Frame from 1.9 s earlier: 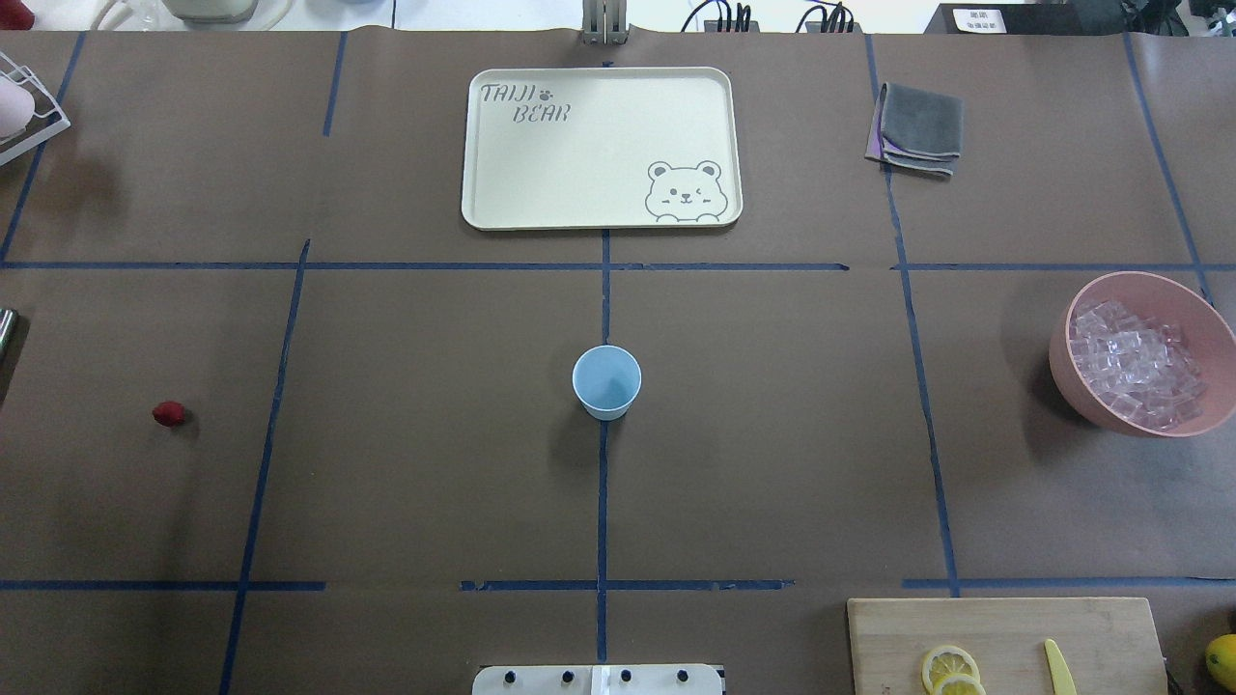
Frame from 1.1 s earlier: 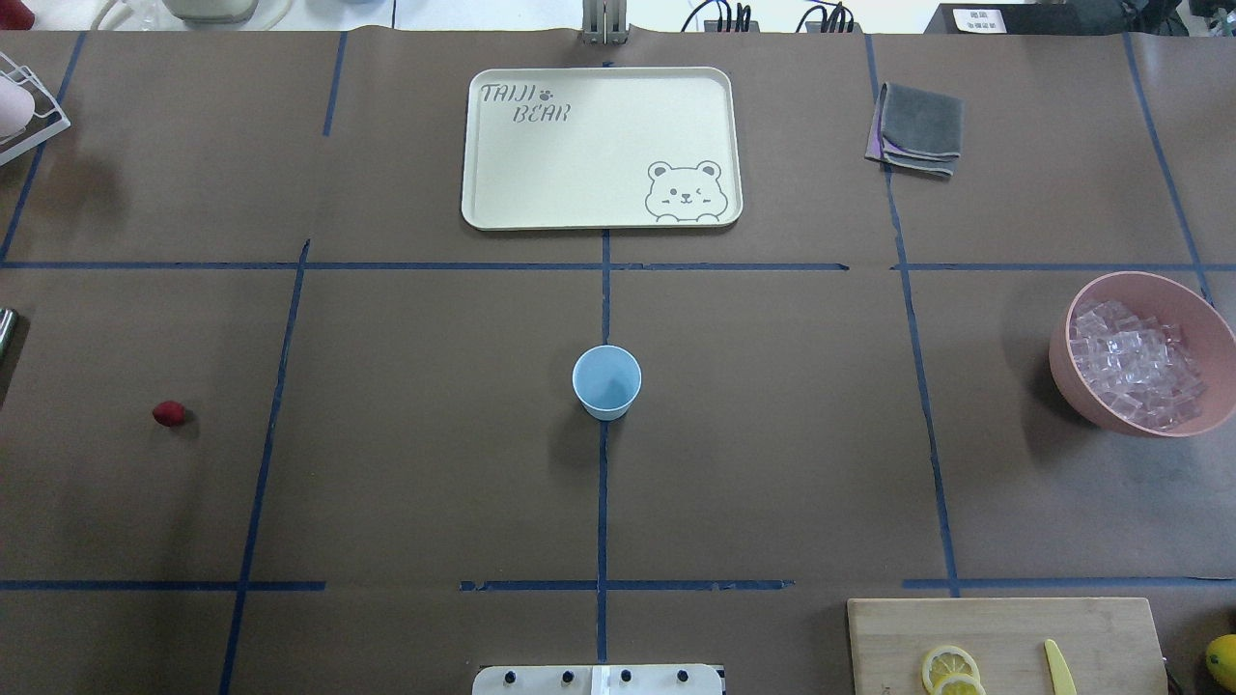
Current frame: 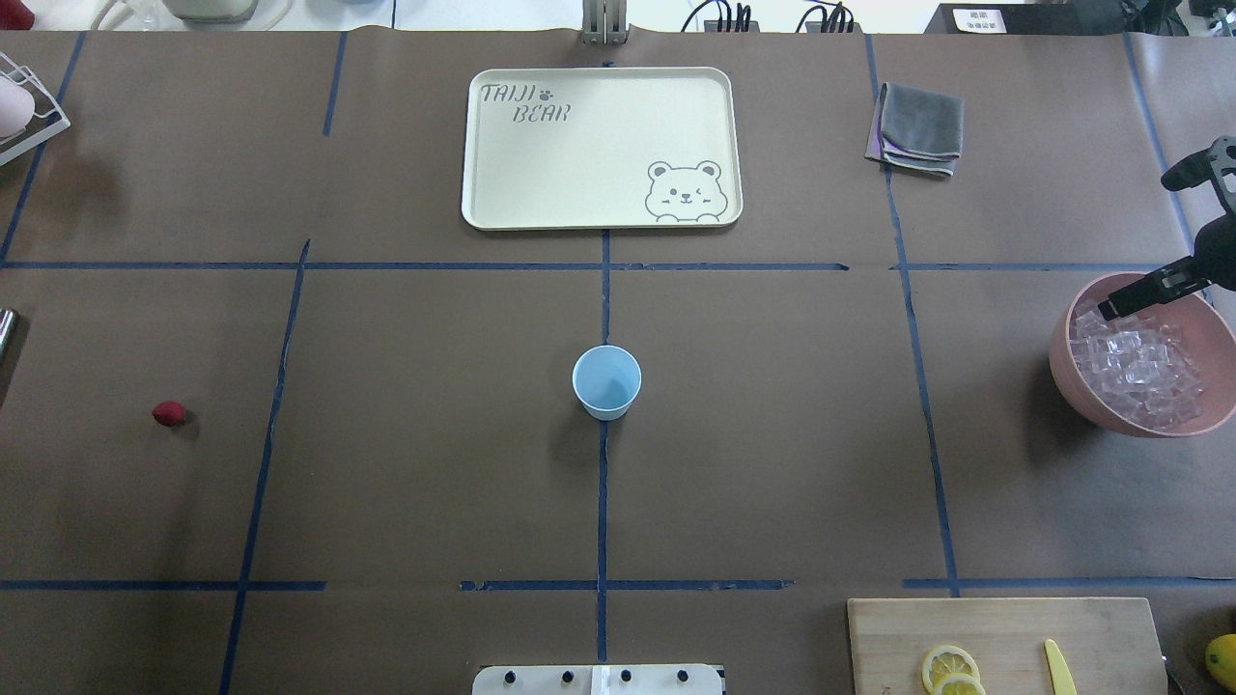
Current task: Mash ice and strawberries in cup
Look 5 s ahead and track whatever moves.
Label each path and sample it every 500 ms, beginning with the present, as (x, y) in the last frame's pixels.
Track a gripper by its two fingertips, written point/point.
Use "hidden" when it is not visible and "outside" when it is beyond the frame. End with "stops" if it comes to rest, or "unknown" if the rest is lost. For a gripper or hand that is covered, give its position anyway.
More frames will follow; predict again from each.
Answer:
clear ice cube: (1112, 353) (1112, 353) (1112, 353) (1112, 353) (1112, 353) (1112, 353) (1114, 352) (1114, 336) (1013, 325) (881, 316) (749, 308)
robot's right gripper: (1107, 311)/(1168, 286) (1087, 330)/(1141, 306) (1094, 340)/(1143, 319) (1105, 349)/(1151, 329) (1106, 352)/(1148, 333) (1106, 355)/(1145, 337) (1116, 353)/(1131, 346) (1115, 343)/(1130, 336) (1123, 301)/(1141, 295) (969, 267)/(988, 264) (759, 293)/(780, 293)

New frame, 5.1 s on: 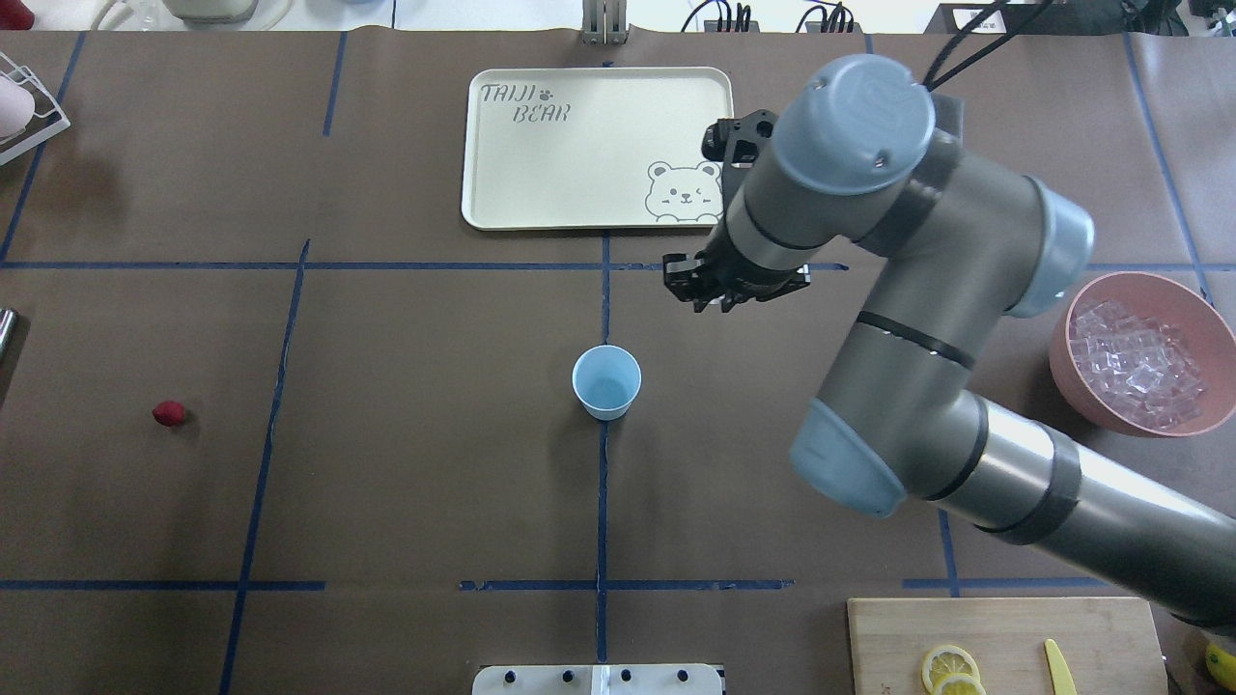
clear ice cube: (711, 305) (619, 343) (604, 373) (602, 389) (598, 396) stops
robot's right gripper: (703, 303)/(725, 303) (588, 336)/(609, 337) (594, 369)/(615, 369) (574, 374)/(636, 375) (616, 326)/(697, 329) (838, 274)/(919, 268) (1073, 285)/(1151, 267) (1164, 341)/outside (1162, 349)/outside (1120, 370)/(1192, 360) (1119, 387)/(1178, 373)

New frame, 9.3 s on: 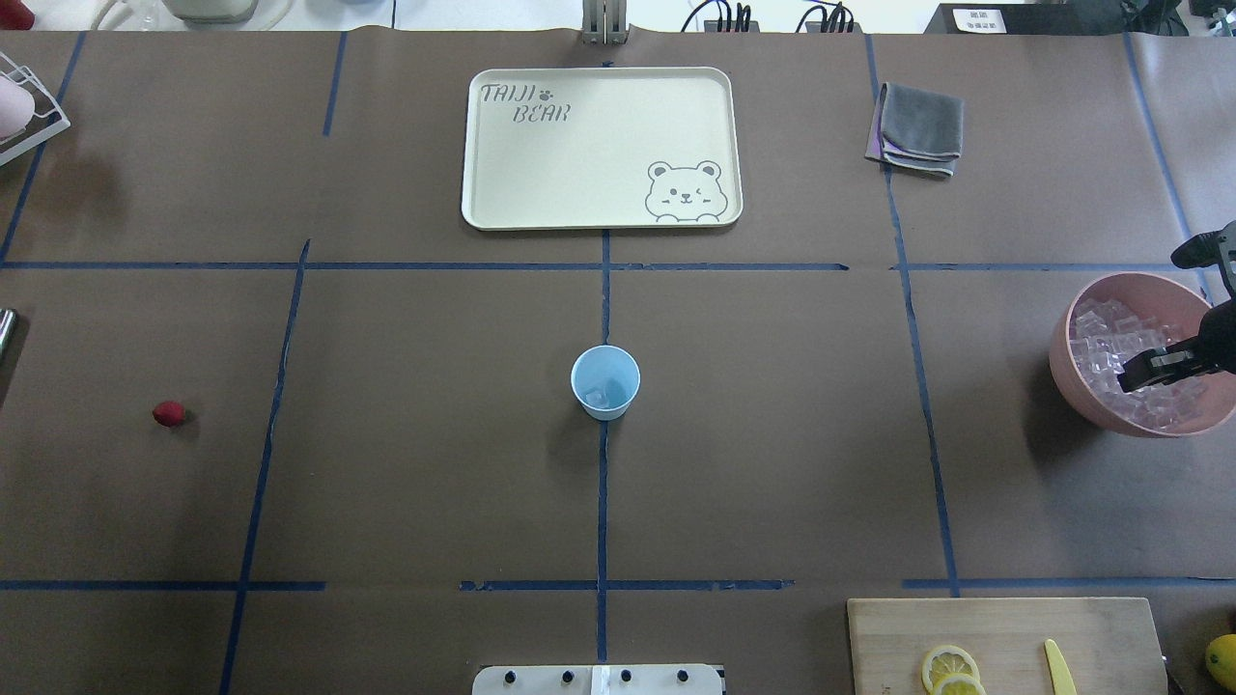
clear ice cube: (1126, 378) (1128, 378) (1131, 378) (1135, 373) (1124, 340) (975, 267) (748, 280) (668, 317) (609, 356) (606, 378) (608, 388)
robot's right gripper: (1124, 383)/(1161, 376) (1127, 384)/(1163, 377) (1132, 383)/(1155, 378) (1136, 376)/(1153, 373) (1137, 345)/(1154, 342) (984, 274)/(1003, 273) (745, 276)/(765, 277) (601, 319)/(620, 320) (597, 353)/(616, 354) (585, 375)/(619, 377) (583, 362)/(663, 366)

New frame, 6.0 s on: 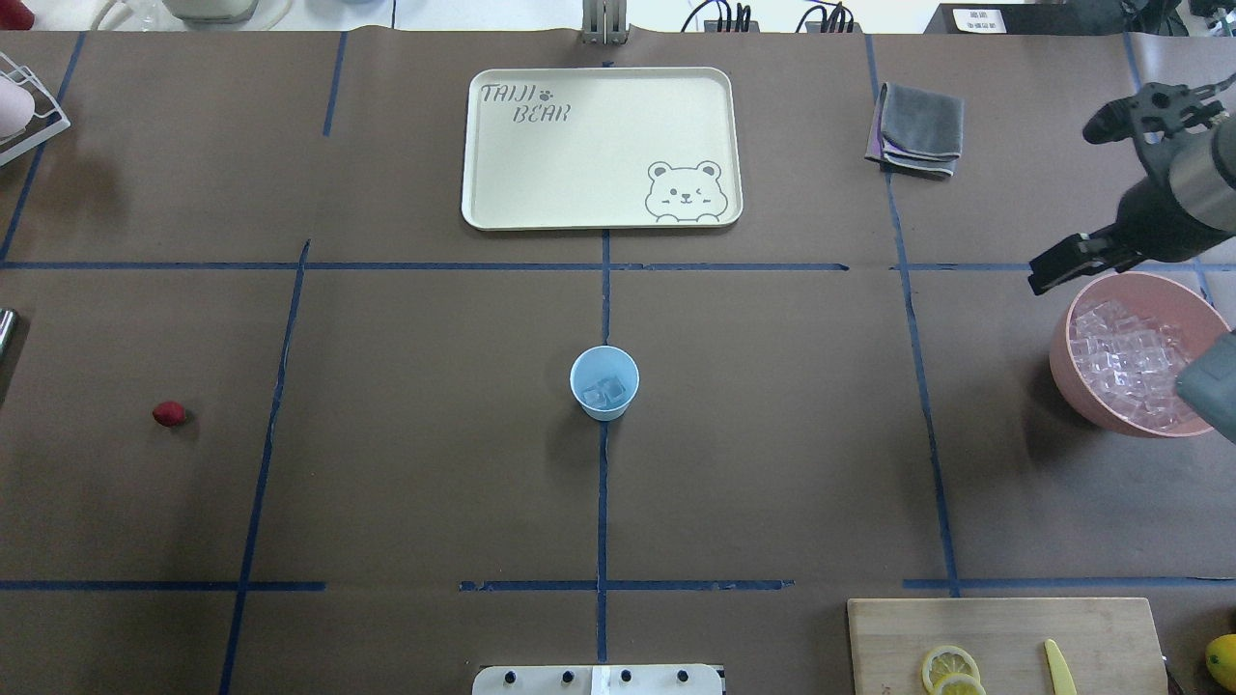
clear ice cube: (1139, 369) (1139, 369) (1139, 369) (1139, 369) (1139, 369) (1142, 368) (1144, 363) (1048, 306) (811, 319) (636, 363) (611, 382)
robot's right gripper: (1029, 286)/(1106, 266) (1139, 345)/(1208, 322) (1150, 355)/(1212, 336) (1140, 365)/(1195, 348) (1136, 372)/(1182, 356) (1143, 371)/(1169, 362) (1149, 357)/(1168, 351) (1058, 292)/(1080, 288) (791, 313)/(813, 312) (625, 361)/(648, 362) (603, 380)/(625, 381)

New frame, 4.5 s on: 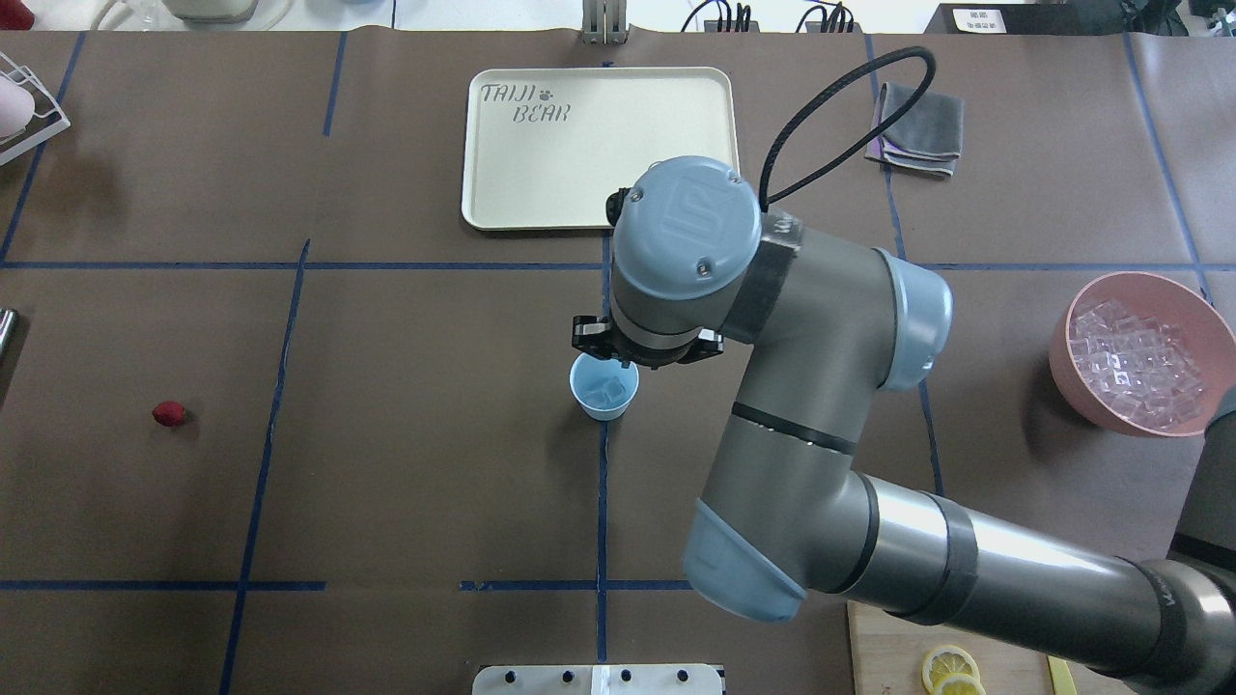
clear ice cube: (639, 361) (611, 381) (606, 388) stops
robot's left gripper: outside outside outside outside outside outside outside outside outside/(36, 257) (83, 314)/(155, 326) (130, 384)/(200, 396)
robot's right gripper: (634, 357)/(656, 358) (604, 380)/(626, 381) (579, 374)/(631, 376) (558, 363)/(638, 367) (628, 280)/(708, 284) (873, 197)/(949, 184) (1201, 218)/outside outside outside stops

